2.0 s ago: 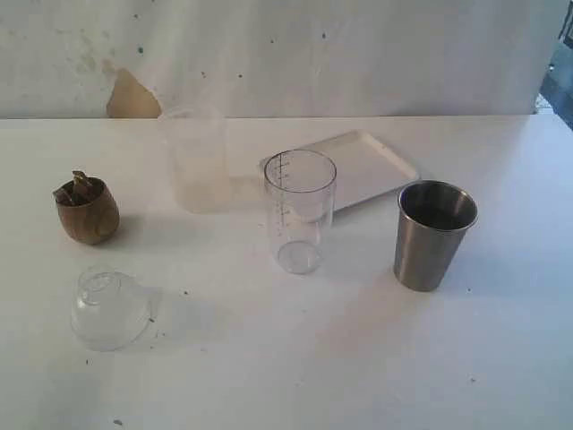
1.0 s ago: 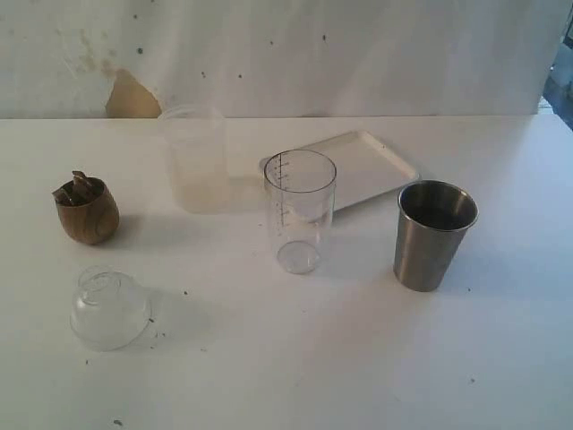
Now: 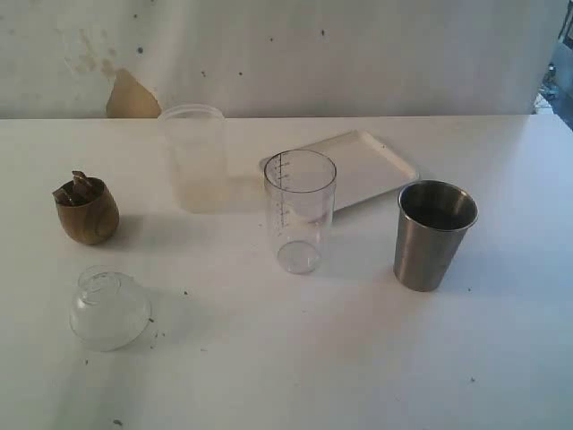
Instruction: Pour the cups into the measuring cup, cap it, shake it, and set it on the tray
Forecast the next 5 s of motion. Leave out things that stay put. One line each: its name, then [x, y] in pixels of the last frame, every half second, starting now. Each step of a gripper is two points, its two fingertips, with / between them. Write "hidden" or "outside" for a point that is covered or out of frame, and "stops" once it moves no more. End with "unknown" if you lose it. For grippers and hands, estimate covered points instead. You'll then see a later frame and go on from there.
robot's left gripper: outside outside outside outside outside/[37, 171] outside/[65, 157] [31, 162]/[82, 179] [48, 187]/[95, 203] [56, 194]/[101, 212] [86, 193]/[128, 214] [100, 182]/[140, 204]

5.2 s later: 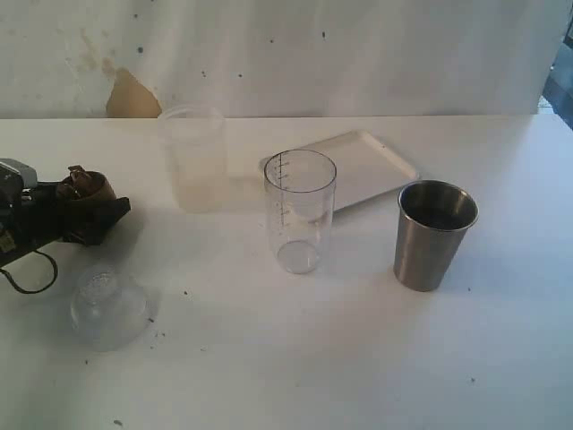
wooden cup: [88, 205] [89, 204] [87, 203] [76, 182] [70, 139] [134, 123] [209, 99] [227, 88] [234, 85] [244, 93] [255, 103]
brown and gold pieces: [77, 185] [78, 185] [76, 183] [64, 161] [56, 114] [120, 95] [204, 72] [229, 63] [249, 78] [264, 93] [278, 108]
robot's left gripper: [104, 179]/[144, 198] [105, 182]/[145, 201] [109, 183]/[141, 198] [108, 162]/[138, 176] [86, 123]/[122, 140] [155, 108]/[195, 131] [225, 88]/[271, 113] [238, 63]/[280, 101] [249, 58]/[283, 107] [272, 62]/[297, 120] [278, 62]/[292, 125]

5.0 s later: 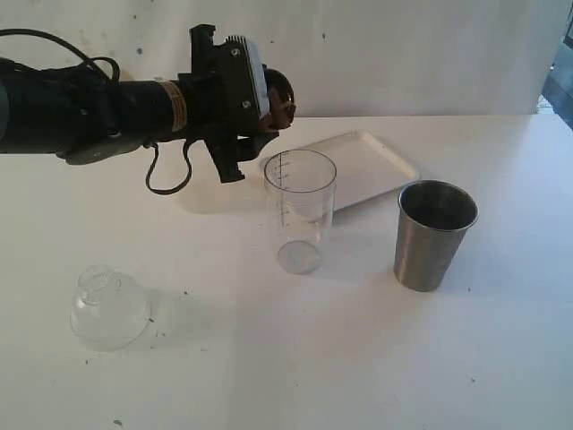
wooden cup: [255, 103] [259, 105] [267, 109] [275, 110] [278, 109] [284, 109] [288, 109] [289, 106] [290, 101] [278, 83] [258, 55]
brown and gold pieces: [278, 108] [281, 112] [290, 136] [296, 149] [296, 151] [298, 220] [298, 243] stops
robot's left gripper: [278, 62]/[292, 125] [284, 59]/[293, 123] [299, 71]/[294, 133] [306, 56]/[298, 119] [312, 67]/[296, 125] [323, 72]/[297, 124] [333, 71]/[302, 117] [337, 64]/[303, 106] [334, 59]/[306, 109] [320, 50]/[319, 115] [282, 23]/[299, 89]

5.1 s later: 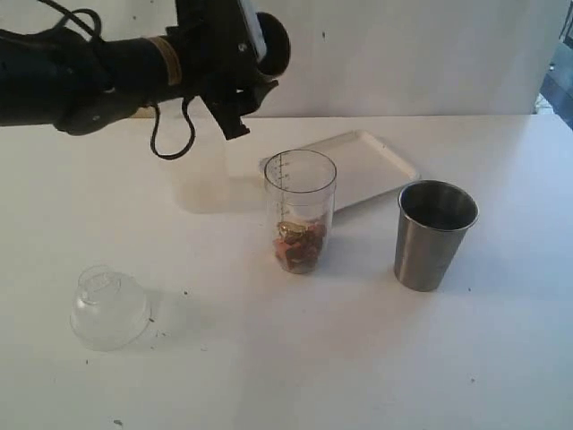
wooden cup: [253, 49] [138, 53] [39, 94] [47, 142] [76, 180] [86, 193] stops
robot's left gripper: [266, 10]/[290, 76] [146, 27]/[198, 72] [33, 82]/[93, 93] [48, 143]/[100, 146] [97, 167]/[141, 174] [102, 181]/[146, 189] [93, 171]/[151, 182] [70, 126]/[134, 140] [54, 95]/[121, 99] [1, 92]/[78, 90] outside/[15, 128]

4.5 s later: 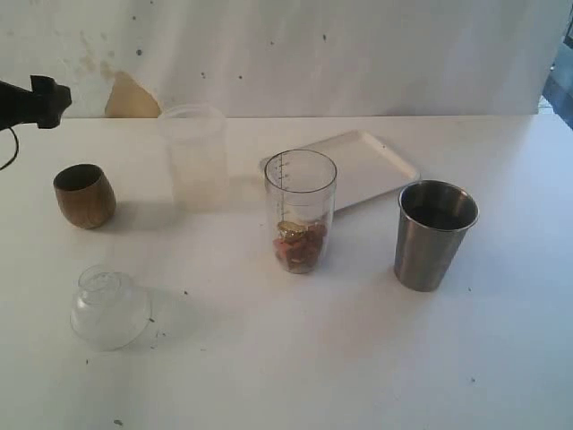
robot's left gripper: [1, 92]/[78, 90] outside/[15, 128] outside outside outside outside outside outside outside stops
robot's right gripper: outside outside outside outside outside outside outside outside outside outside [527, 175]/outside

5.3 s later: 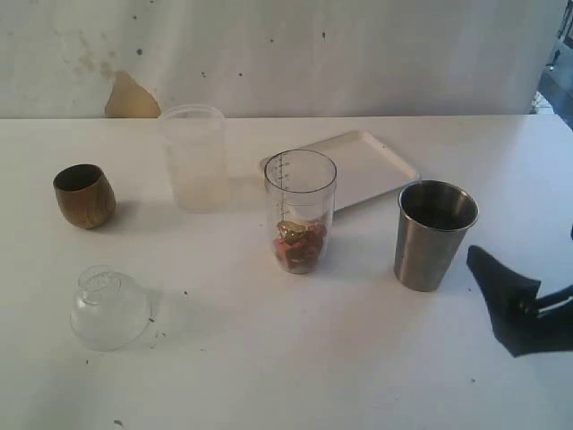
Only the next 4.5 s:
steel cup: [432, 235] [432, 235] [432, 235] [432, 235] [432, 235] [433, 234] [434, 231] [436, 228] [442, 210] [449, 193]
robot's right gripper: [473, 250]/[570, 224] [454, 286]/[543, 256] [445, 282]/[529, 263] [409, 275]/[479, 251] [397, 246]/[463, 224] [389, 238]/[452, 220] [388, 235]/[450, 219] [392, 234]/[446, 220] [397, 232]/[441, 221] [401, 211]/[447, 199]

